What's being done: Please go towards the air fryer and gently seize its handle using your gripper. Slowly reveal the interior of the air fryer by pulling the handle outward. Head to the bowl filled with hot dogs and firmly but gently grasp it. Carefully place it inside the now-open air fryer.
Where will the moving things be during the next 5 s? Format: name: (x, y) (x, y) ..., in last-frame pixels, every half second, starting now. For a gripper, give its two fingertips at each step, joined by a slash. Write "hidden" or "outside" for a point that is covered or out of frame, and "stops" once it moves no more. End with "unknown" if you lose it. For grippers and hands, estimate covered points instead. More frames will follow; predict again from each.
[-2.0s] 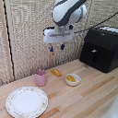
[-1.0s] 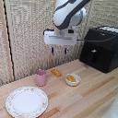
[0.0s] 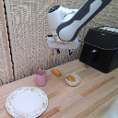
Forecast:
black air fryer basket: (101, 55) (101, 55) (101, 55) (101, 55) (101, 55) (101, 55) (101, 55) (101, 55) (101, 55) (100, 56) (98, 57)
gripper: (70, 53)/(60, 53) (71, 52)/(62, 50) (75, 54)/(66, 52) (78, 53)/(70, 50) (86, 54)/(78, 51) (94, 57)/(87, 54) (97, 59)/(90, 55) (96, 56)/(91, 54) (96, 56)/(93, 54) (95, 57)/(91, 55) (92, 58)/(89, 57)

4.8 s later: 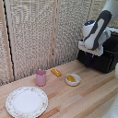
black air fryer basket: (99, 57) (97, 58) (94, 60) (90, 63) (89, 63) stops
gripper: (94, 57)/(90, 56) (91, 60)/(87, 59) (88, 61)/(84, 60) (82, 66)/(78, 65) (83, 67)/(77, 64) (86, 58)/(77, 56) (84, 55)/(74, 54) (82, 57)/(71, 56) (86, 60)/(74, 60) (88, 67)/(77, 67) (91, 72)/(79, 72)

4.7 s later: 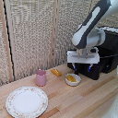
white bowl with hot dogs: (73, 80) (73, 79) (73, 79) (74, 78) (75, 77) (74, 72) (72, 61) (73, 49) (76, 37) (81, 37) (86, 43)
gripper: (89, 69)/(78, 69) (91, 75)/(80, 75) (90, 80)/(79, 80) (89, 81)/(80, 81) (85, 80)/(83, 80) (84, 73)/(84, 73) (81, 62)/(80, 62) (80, 48)/(79, 48) (83, 38)/(83, 38) (88, 39)/(88, 38) (94, 44)/(94, 44)

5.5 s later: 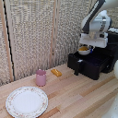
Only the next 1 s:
white bowl with hot dogs: (84, 51) (83, 57) (83, 60)
gripper: (92, 52)/(92, 52) (91, 60)/(90, 60) (90, 62)/(90, 62)

